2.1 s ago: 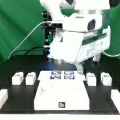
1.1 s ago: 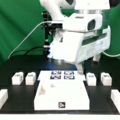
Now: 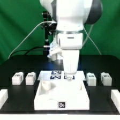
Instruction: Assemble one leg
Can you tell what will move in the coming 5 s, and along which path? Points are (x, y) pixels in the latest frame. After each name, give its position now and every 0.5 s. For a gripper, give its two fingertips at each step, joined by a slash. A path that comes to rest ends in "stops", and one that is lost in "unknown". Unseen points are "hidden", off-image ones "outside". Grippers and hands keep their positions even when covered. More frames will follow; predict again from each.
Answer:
white square tabletop: (62, 95) (62, 95) (65, 96) (66, 97) (69, 98) (81, 100) (90, 102) stops
gripper: (68, 80)/(67, 73) (62, 88)/(60, 80) (61, 84)/(60, 83) (60, 84)/(60, 83) (63, 86)/(63, 85) (86, 92)/(86, 91) (86, 92)/(86, 90) (87, 96)/(84, 87) (86, 97)/(84, 87) (89, 91)/(90, 82) (98, 82)/(110, 76)

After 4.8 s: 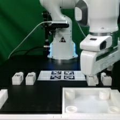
white table leg with tags: (106, 79) (106, 79) (106, 79) (106, 79) (106, 79) (106, 79) (108, 79) (108, 79) (106, 69) (104, 63) (98, 67)
gripper: (98, 83)/(107, 76) (100, 80)/(116, 76) (103, 78)/(119, 75) (101, 74)/(118, 71) (102, 77)/(118, 74) (101, 79)/(117, 76) (105, 78)/(113, 77) (105, 78)/(112, 77) (105, 76)/(112, 74) (99, 60)/(107, 58) (92, 67)/(101, 64)

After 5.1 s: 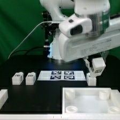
white table leg with tags: (97, 68) (92, 71) (90, 71) (90, 71) (99, 78) (112, 84) (116, 91) (114, 95) (114, 97) (113, 97) (113, 97)
gripper: (91, 66)/(100, 63) (86, 67)/(95, 66) (84, 69)/(94, 67) (84, 69)/(94, 67) (93, 75)/(103, 74) (106, 81)/(116, 79) (110, 86)/outside (107, 90)/(117, 88) (107, 94)/(117, 92) (108, 95)/(118, 93) (101, 96)/outside

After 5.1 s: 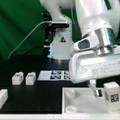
gripper: (101, 96)/outside (101, 96)/outside (101, 88)/outside (103, 94)/outside (105, 99)/outside (107, 98)/(118, 95) (108, 97)/(118, 98) (112, 96)/(119, 98) (116, 96)/outside (105, 92)/outside (104, 96)/outside

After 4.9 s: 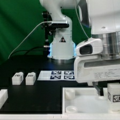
white square tabletop: (90, 102) (90, 102) (90, 102) (90, 102) (90, 102) (90, 102) (88, 102) (89, 102) (90, 102) stops
white table leg with tags: (115, 98) (116, 98) (114, 98) (114, 98) (115, 98) (115, 99) (110, 99) (113, 99) (114, 99) (115, 99) (116, 99)
gripper: (104, 95)/outside (109, 95)/outside (111, 94)/outside (114, 94)/(119, 98) (108, 91)/outside (105, 94)/outside (101, 96)/(117, 94) (107, 95)/(118, 96) (113, 93)/(115, 98) (112, 92)/(117, 100) (104, 93)/outside

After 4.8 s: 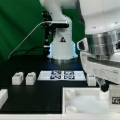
gripper: (107, 91)/outside (104, 96)/outside (111, 95)/outside (113, 93)/(119, 98) (118, 93)/(119, 99) (110, 89)/outside (103, 92)/outside (105, 97)/outside (109, 96)/(118, 101) (112, 94)/(111, 99) (112, 94)/(108, 98)

